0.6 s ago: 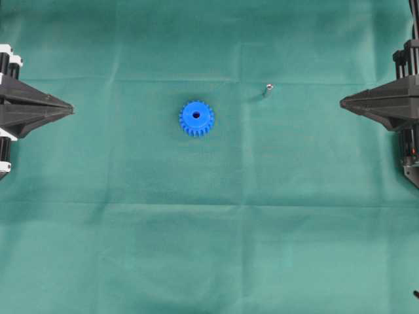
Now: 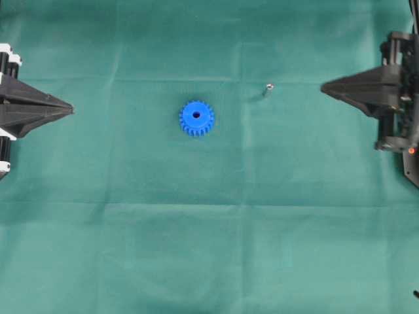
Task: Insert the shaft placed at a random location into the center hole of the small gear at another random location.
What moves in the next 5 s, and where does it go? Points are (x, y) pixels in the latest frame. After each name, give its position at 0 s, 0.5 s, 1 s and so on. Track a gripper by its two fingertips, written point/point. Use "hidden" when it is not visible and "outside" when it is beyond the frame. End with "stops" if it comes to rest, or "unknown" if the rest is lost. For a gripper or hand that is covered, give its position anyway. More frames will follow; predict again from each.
small metal shaft: (268, 90) (268, 90) (268, 90) (268, 90) (271, 84) (274, 76) (256, 82) (211, 95) (196, 100) (195, 105) (196, 107)
robot's right gripper: (317, 85)/(317, 84) (275, 97)/(284, 56) (261, 101)/(271, 66) (261, 87)/(262, 83) (262, 83)/(263, 78) (269, 72)/(270, 68) (251, 81)/(253, 76) (202, 94)/(203, 88) (187, 98)/(187, 92) (186, 103)/(187, 98) (187, 105)/(187, 100)

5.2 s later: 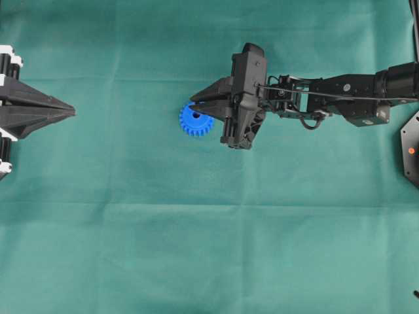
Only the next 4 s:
small metal shaft: (196, 107) (194, 100) (194, 103) (194, 106) (194, 107) (194, 109) (196, 112) (197, 115) (198, 116)
robot's right gripper: (186, 105)/(187, 100) (185, 98)/(186, 93) (185, 106)/(186, 101) (182, 108)/(183, 103) (185, 105)/(185, 100) (185, 106)/(185, 102) (186, 110)/(187, 105) (188, 114)/(188, 109) (183, 129)/(189, 92)

